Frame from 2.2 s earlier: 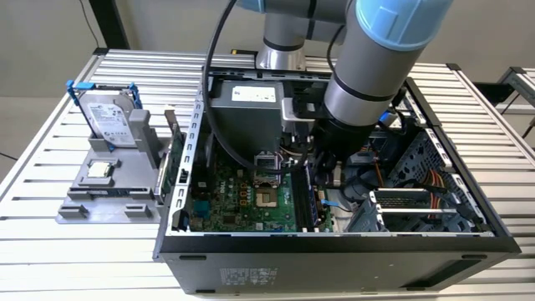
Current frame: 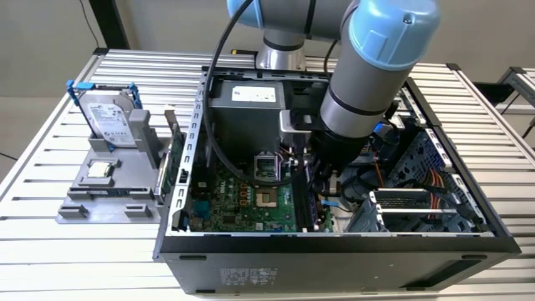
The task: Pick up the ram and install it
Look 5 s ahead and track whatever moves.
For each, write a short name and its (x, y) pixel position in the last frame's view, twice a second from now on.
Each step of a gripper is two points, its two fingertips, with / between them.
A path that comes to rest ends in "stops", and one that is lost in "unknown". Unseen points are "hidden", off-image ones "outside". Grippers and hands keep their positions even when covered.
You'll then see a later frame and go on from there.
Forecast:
gripper: (312, 190)/(312, 190) (312, 191)/(312, 191) (314, 186)/(314, 186) (316, 180)/(316, 180) (319, 173)/(319, 173) (320, 168)/(320, 168) (321, 164)/(321, 164) (322, 161)/(322, 161) (323, 157)/(323, 157) (326, 149)/(326, 149) (329, 142)/(329, 142)

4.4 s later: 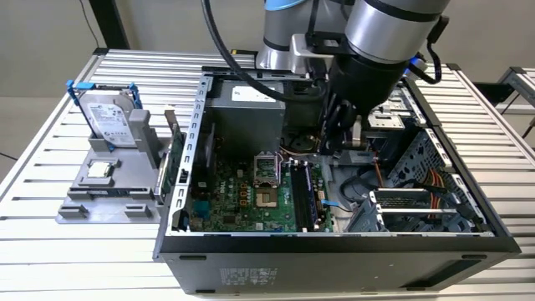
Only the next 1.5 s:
gripper: (325, 151)/(325, 151) (328, 143)/(328, 143) (331, 136)/(331, 136) (334, 128)/(334, 128)

